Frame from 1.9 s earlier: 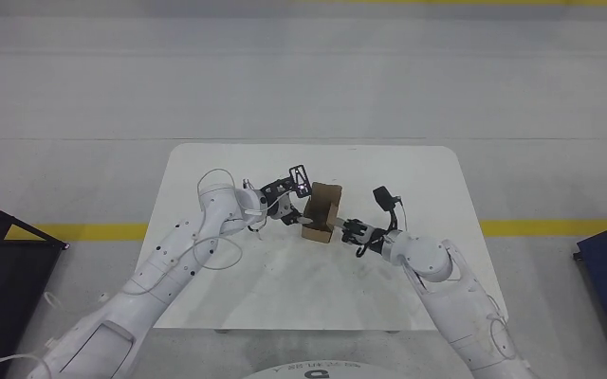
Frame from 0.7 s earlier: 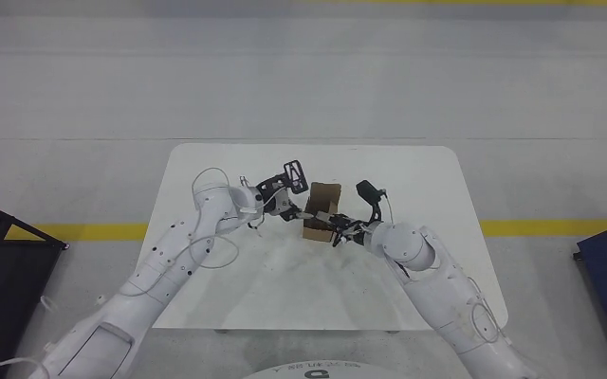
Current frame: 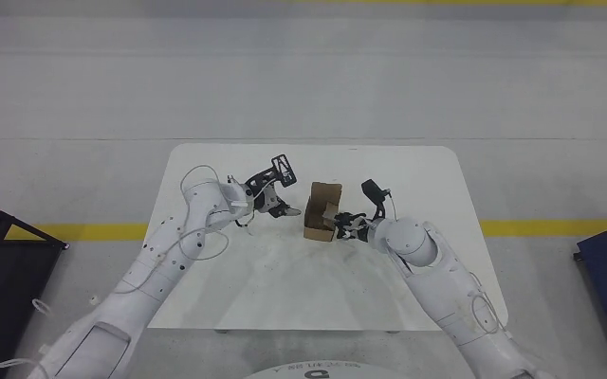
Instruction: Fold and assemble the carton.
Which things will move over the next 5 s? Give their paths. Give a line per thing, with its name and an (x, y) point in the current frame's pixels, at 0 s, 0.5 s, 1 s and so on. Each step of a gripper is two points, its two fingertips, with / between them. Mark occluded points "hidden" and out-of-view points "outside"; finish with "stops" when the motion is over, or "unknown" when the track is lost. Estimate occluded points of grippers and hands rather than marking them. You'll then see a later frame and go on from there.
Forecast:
small brown cardboard carton: (322, 212) (326, 212) (329, 212) (327, 214) (332, 217) (336, 220) (339, 223) (334, 224) stops
left gripper: (301, 212)/(286, 178) (310, 209)/(297, 174) (318, 206)/(305, 171) (316, 205)/(304, 172) (313, 206)/(299, 172) (309, 207)/(294, 173) (306, 208)/(290, 173) (307, 208)/(292, 173) (314, 213)/(301, 177) (322, 212)/(310, 177) (307, 203)/(296, 166)
right gripper: (323, 215)/(332, 223) (323, 215)/(332, 223) (325, 217)/(333, 224) (334, 223)/(338, 228) (342, 228)/(347, 229) (350, 232)/(355, 230) (354, 235)/(361, 231) (342, 232)/(352, 235) (336, 232)/(347, 238) (337, 232)/(349, 238) (331, 229)/(343, 232)

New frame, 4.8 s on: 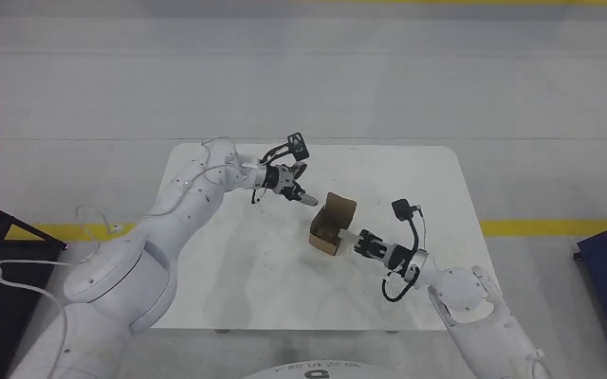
small brown cardboard carton: (332, 225) (332, 225) (332, 225) (332, 225) (324, 222) (293, 212) (287, 210) stops
left gripper: (317, 203)/(305, 166) (293, 204)/(281, 165) (269, 204)/(257, 165) (264, 205)/(252, 165) (264, 205)/(252, 165) (264, 205)/(252, 165) (266, 207)/(254, 167) (268, 206)/(253, 170) (265, 199)/(249, 167) (271, 198)/(255, 170) (275, 201)/(263, 179)
right gripper: (339, 232)/(351, 238) (320, 225)/(330, 224) (302, 218)/(310, 211) (329, 224)/(335, 220) (340, 226)/(344, 222) (303, 218)/(308, 214) (308, 217)/(312, 212) (300, 217)/(305, 212) stops

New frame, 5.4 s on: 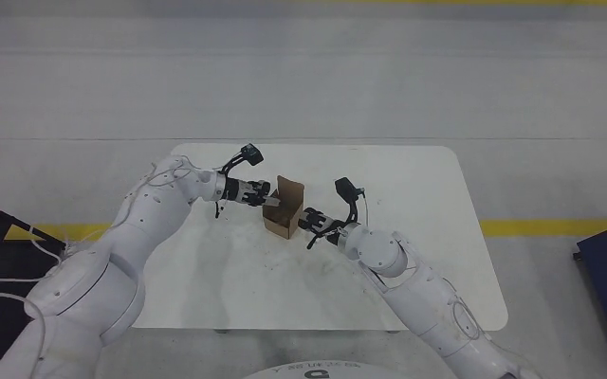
small brown cardboard carton: (284, 208) (282, 207) (280, 211) (278, 223) (277, 222) (274, 220) (272, 219) (273, 220) (272, 223) stops
left gripper: (279, 203)/(268, 187) (282, 204)/(274, 192) (284, 204)/(276, 192) (278, 209)/(267, 189) (273, 200)/(260, 185) (273, 198)/(261, 186) (272, 198)/(260, 185) (266, 203)/(256, 189) (261, 210)/(253, 196) (259, 213)/(251, 200) (257, 214)/(249, 201)
right gripper: (299, 217)/(304, 212) (299, 217)/(304, 212) (299, 217)/(304, 212) (298, 219)/(303, 214) (292, 229)/(297, 224) (287, 229)/(293, 224) stops

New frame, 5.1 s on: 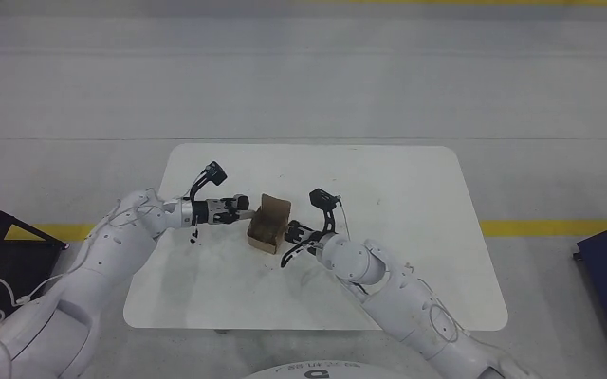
left gripper: (256, 214)/(249, 201) (255, 215)/(248, 202) (255, 218)/(247, 203) (254, 220)/(245, 204) (257, 226)/(248, 208) (260, 226)/(252, 206) (257, 228)/(247, 204) (251, 233)/(241, 209) (248, 229)/(238, 214) (250, 227)/(238, 217) (258, 228)/(247, 221)

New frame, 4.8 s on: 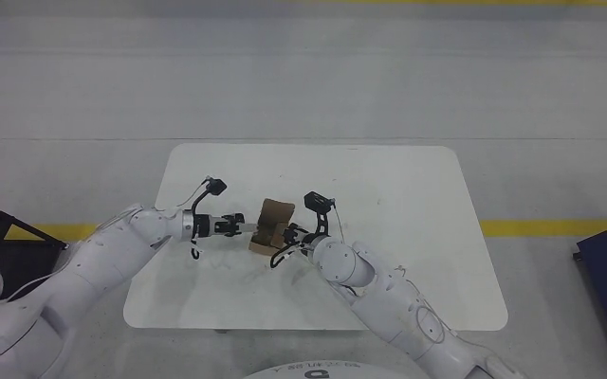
small brown cardboard carton: (271, 227) (268, 226) (270, 227) (270, 228) (269, 228) (271, 227) (279, 228) (283, 229) stops
left gripper: (257, 227)/(245, 220) (260, 229)/(251, 223) (258, 228)/(249, 221) (261, 227)/(251, 219) (263, 226)/(254, 219) (266, 226)/(259, 220) (275, 226)/(267, 221) (273, 221)/(264, 217) (256, 211)/(243, 205) (259, 203)/(243, 200) (275, 197)/(259, 201)
right gripper: (282, 231)/(287, 227) (281, 231)/(286, 227) (281, 231)/(286, 227) (281, 232)/(287, 228) (281, 232)/(287, 228) (283, 232)/(290, 231) (288, 235)/(298, 240) (291, 237)/(302, 245) (290, 236)/(301, 245) (293, 239)/(302, 246) (299, 244)/(305, 248)

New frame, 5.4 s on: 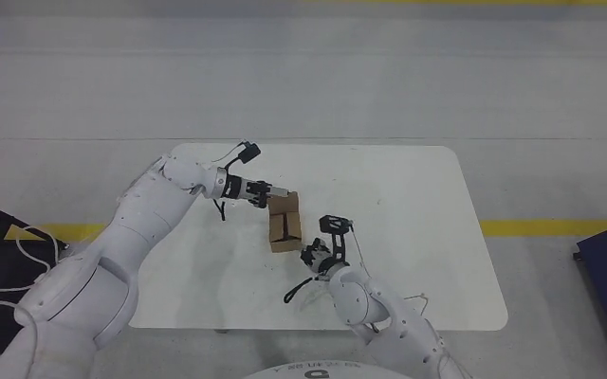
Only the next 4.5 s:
small brown cardboard carton: (285, 224) (289, 223) (293, 223) (296, 223) (296, 223) (297, 224) (297, 224) (297, 225) (297, 226) (303, 226)
left gripper: (288, 192)/(271, 201) (290, 193)/(273, 200) (291, 193)/(274, 200) (291, 194)/(274, 199) (287, 199)/(272, 202) (283, 204)/(269, 204) (291, 210)/(274, 206) (302, 217)/(280, 208) (291, 211)/(274, 204) (291, 205)/(279, 200)
right gripper: (303, 247)/(307, 250) (303, 240)/(307, 244) (303, 232)/(307, 237) (302, 224)/(306, 230) (297, 218)/(303, 222) (292, 212)/(300, 214) (301, 218)/(308, 221) (312, 228)/(318, 233) (318, 232)/(323, 238) (321, 232)/(325, 238)

